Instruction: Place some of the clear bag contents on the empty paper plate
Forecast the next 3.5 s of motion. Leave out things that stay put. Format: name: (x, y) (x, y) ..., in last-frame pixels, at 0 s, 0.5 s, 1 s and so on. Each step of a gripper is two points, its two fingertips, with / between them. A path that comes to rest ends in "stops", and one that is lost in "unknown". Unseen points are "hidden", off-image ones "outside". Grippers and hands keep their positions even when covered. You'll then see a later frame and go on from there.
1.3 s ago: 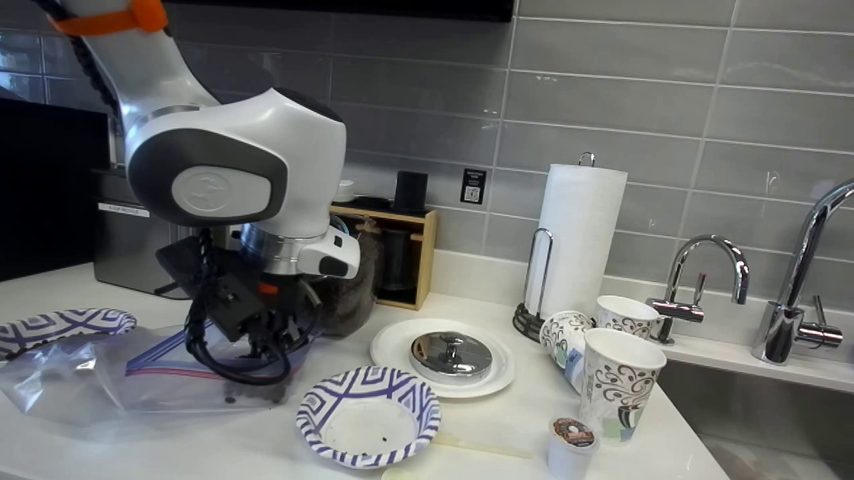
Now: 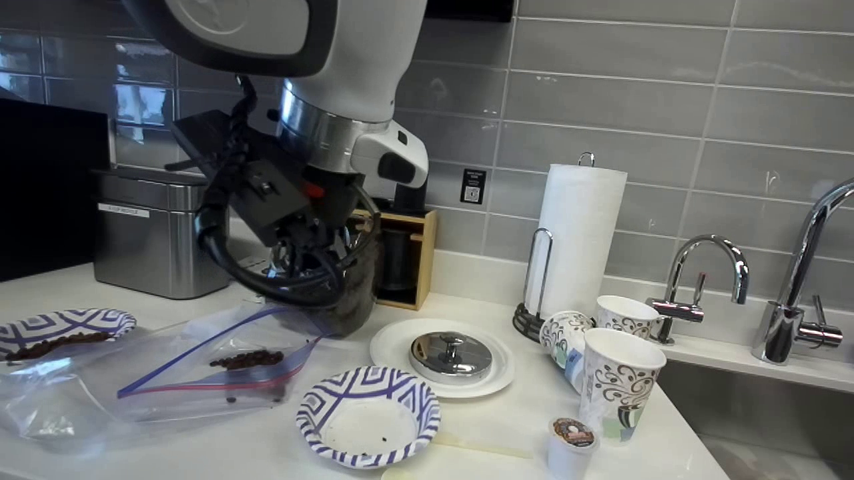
gripper: (298, 290)/(295, 287) (331, 308)/(327, 305) (359, 324)/(355, 322) (380, 339)/(344, 324) (401, 337)/(327, 308) (404, 306)/(328, 279) (346, 264)/(274, 233) (309, 216)/(242, 191)

